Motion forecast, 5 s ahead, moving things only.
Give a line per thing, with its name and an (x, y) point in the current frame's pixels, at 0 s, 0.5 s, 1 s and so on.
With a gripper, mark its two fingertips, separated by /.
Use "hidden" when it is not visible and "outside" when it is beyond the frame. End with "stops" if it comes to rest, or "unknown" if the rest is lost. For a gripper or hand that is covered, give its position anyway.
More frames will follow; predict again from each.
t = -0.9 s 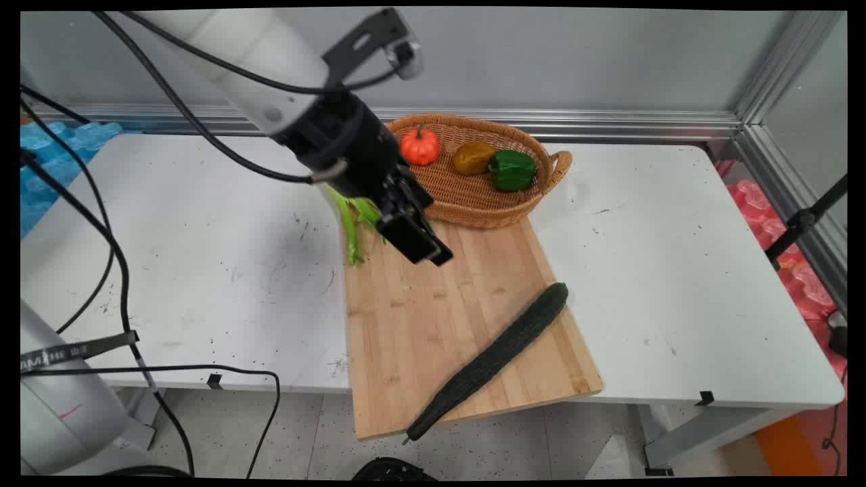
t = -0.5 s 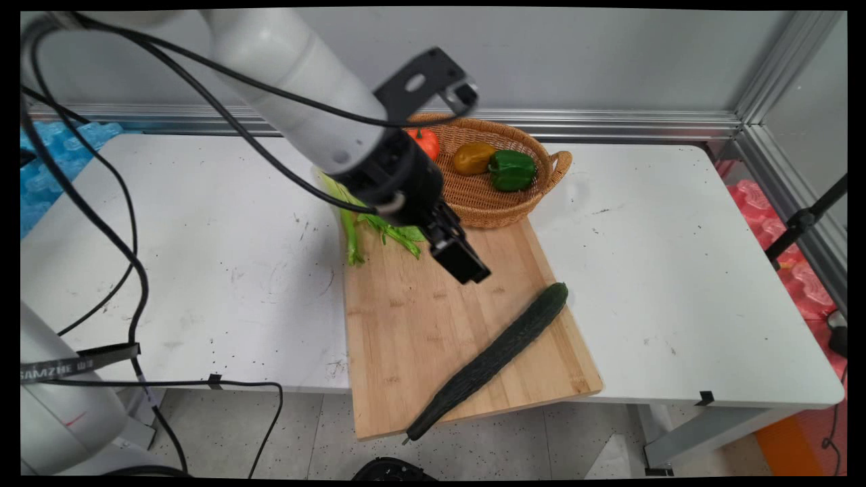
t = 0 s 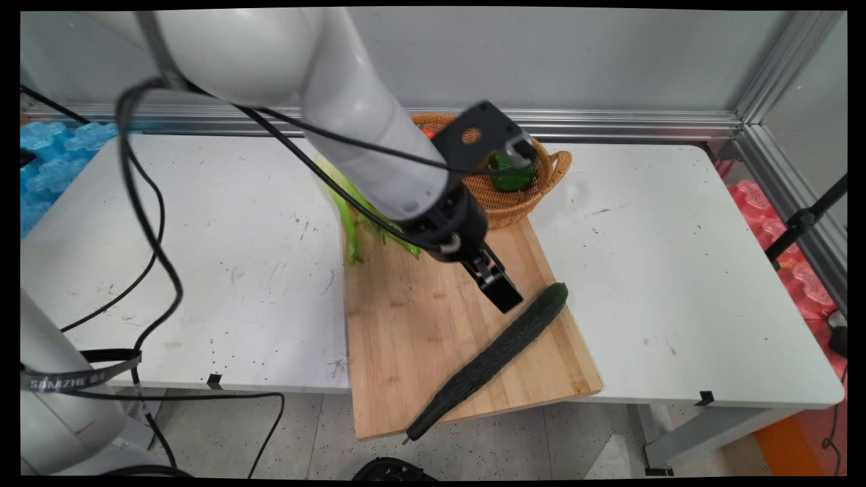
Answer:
dark green cucumber: (494, 357) (494, 357) (494, 357) (494, 357) (492, 353) (488, 341) (481, 302) (465, 257) (445, 206) (433, 156) (425, 111)
black robot gripper: (511, 306)/(487, 292) (527, 330)/(497, 309) (532, 350)/(500, 322) (535, 366)/(501, 333) (529, 363)/(505, 336) (521, 352)/(506, 331) (505, 314)/(494, 294) (482, 269)/(471, 252) (457, 219)/(445, 203) (442, 170)/(431, 156) (430, 127)/(419, 114)

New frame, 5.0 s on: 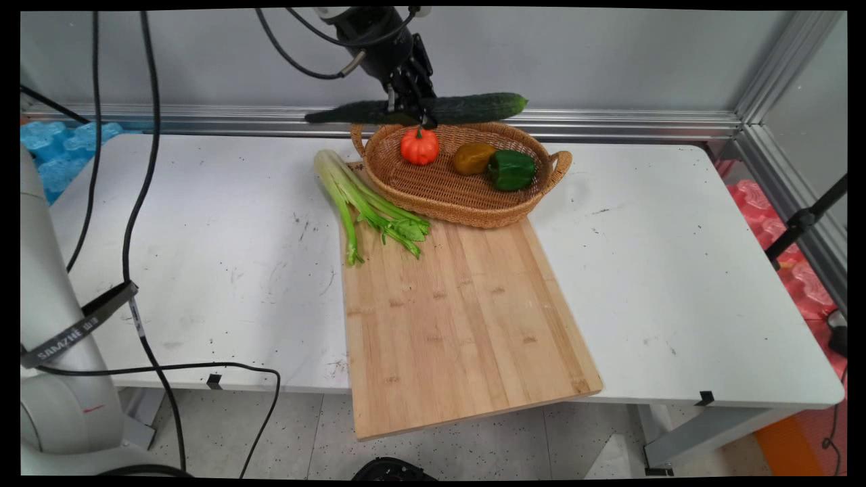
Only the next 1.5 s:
dark green cucumber: (425, 111) (431, 116) (441, 134) (441, 149)
black robot gripper: (430, 127)/(419, 114) (433, 130)/(429, 117) (434, 145)/(440, 132) (432, 160)/(441, 144)

